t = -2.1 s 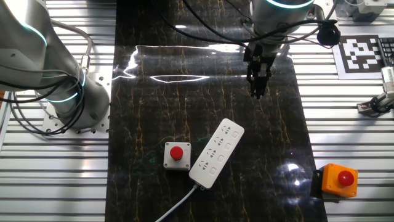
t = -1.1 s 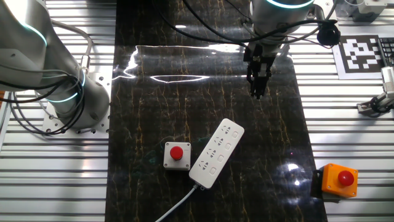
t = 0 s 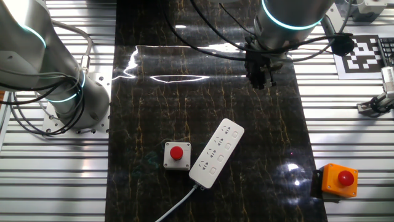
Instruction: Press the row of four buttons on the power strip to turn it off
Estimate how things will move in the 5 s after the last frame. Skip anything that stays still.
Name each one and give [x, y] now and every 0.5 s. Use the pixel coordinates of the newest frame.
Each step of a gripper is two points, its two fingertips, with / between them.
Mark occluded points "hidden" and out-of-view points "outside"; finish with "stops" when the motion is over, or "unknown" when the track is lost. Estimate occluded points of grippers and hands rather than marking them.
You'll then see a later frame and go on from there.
gripper: [250, 77]/[252, 84] [251, 81]/[251, 81] [251, 81]/[251, 81] [251, 81]/[251, 81] [250, 81]/[250, 81] [250, 81]/[250, 81] [250, 82]/[250, 82] [249, 92]/[249, 92] [244, 106]/[244, 106] [239, 120]/[239, 120] [239, 120]/[239, 120]

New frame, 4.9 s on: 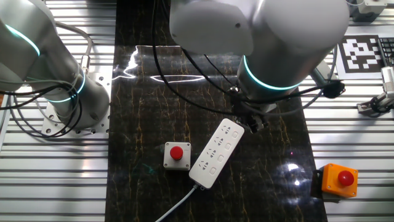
gripper: [239, 120]/[239, 120] [239, 120]/[239, 120] [240, 120]/[240, 120] [237, 136]/[238, 136] [225, 154]/[234, 164] [215, 170]/[226, 180] stops

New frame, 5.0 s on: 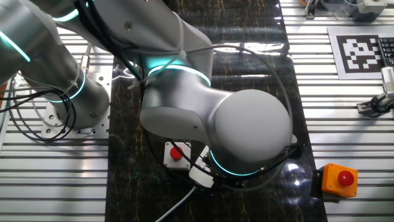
gripper: [216, 171]/[227, 180] [216, 172]/[227, 181] [214, 172]/[226, 181] [215, 171]/[226, 180] [223, 161]/[234, 170] stops

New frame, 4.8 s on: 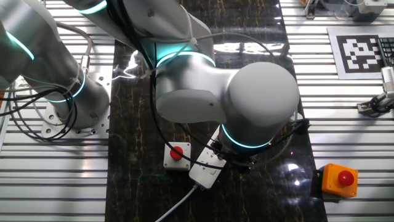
gripper: [222, 159]/[233, 167] [223, 161]/[234, 169] [226, 157]/[237, 165] [233, 149]/[244, 158] [232, 147]/[243, 155] [231, 148]/[241, 156] [230, 150]/[241, 158] [236, 142]/[247, 151] [238, 136]/[248, 144] stops

